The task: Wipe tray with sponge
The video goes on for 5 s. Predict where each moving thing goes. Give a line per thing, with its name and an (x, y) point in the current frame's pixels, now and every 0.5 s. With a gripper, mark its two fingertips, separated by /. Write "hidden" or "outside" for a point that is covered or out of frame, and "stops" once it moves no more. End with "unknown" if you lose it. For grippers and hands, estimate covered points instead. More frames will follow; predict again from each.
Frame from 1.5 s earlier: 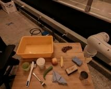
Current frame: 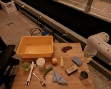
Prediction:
robot's right gripper: (86, 64)/(83, 53) (86, 64)/(83, 53) (84, 64)/(81, 54) (81, 64)/(79, 55) (79, 63)/(78, 55) (77, 64)/(77, 56) (77, 65)/(77, 57) (77, 64)/(78, 56) (77, 65)/(78, 57) (77, 66)/(79, 59) (78, 63)/(78, 61)

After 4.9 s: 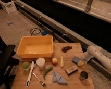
blue sponge: (77, 61) (71, 58) (65, 54) (59, 51) (55, 51) (55, 51) (50, 48) (42, 45) (36, 44) (35, 45) (36, 46)
robot's right gripper: (78, 64)/(78, 61) (77, 61)/(77, 60) (71, 54)/(71, 54) (61, 52)/(61, 51) (56, 52)/(56, 51) (56, 52)/(56, 52) (53, 49)/(53, 48) (44, 45)/(44, 45) (37, 45)/(37, 44) (37, 46)/(37, 45) (38, 47)/(38, 47)

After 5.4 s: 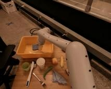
blue sponge: (37, 47) (39, 48) (41, 50) (40, 50) (38, 51) (39, 51) (41, 49) (39, 49) (37, 51) (40, 50) (39, 49)
robot's right gripper: (39, 48)/(39, 47) (41, 49)/(41, 48) (43, 50)/(43, 50) (44, 49)/(44, 48) (40, 50)/(39, 49) (41, 53)/(41, 52) (43, 50)/(43, 50) (40, 49)/(40, 49) (38, 53)/(38, 52) (43, 51)/(43, 51) (42, 49)/(42, 48)

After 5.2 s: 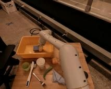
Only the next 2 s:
blue sponge: (37, 48) (36, 51) (42, 49) (41, 48) (35, 50)
robot's right gripper: (39, 49)/(39, 48) (38, 51)/(38, 51) (44, 50)/(44, 50) (43, 48)/(43, 48) (37, 50)/(37, 49)

